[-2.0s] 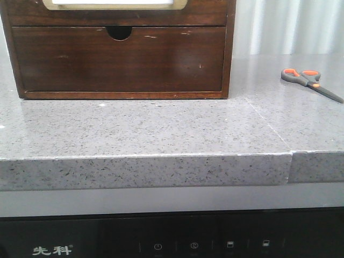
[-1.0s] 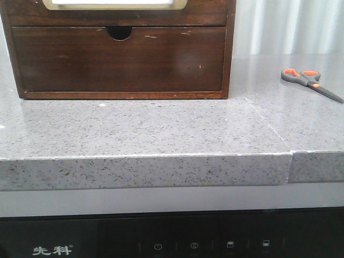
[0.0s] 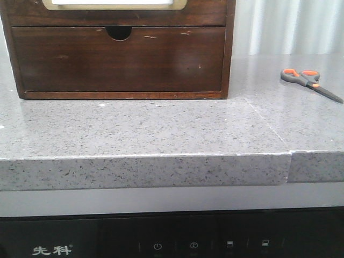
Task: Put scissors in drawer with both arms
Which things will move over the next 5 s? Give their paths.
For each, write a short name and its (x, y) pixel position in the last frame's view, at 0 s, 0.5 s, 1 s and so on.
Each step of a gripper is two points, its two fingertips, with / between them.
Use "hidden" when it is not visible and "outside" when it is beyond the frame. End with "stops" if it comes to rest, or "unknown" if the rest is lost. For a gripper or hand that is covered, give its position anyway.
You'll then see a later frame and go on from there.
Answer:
left gripper: outside outside outside outside outside (23, 44)/(19, 0) (59, 41)/(55, 0) (70, 26)/(67, 0) (74, 23)/(71, 0) (68, 14)/(65, 0) (36, 18)/(33, 0)

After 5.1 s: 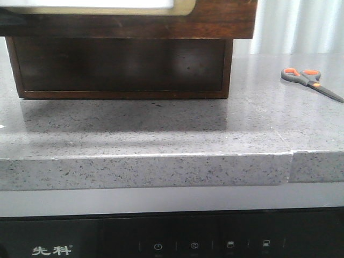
left gripper: (25, 20)/(23, 0) (17, 20)/(15, 0) (15, 39)/(11, 0) (6, 67)/(1, 0) outside outside outside outside outside outside outside

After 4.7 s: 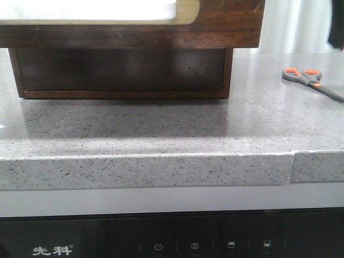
right gripper: (336, 47)/(343, 47) (312, 78)/(339, 76) (302, 87)/(325, 86) outside outside outside outside outside outside outside outside

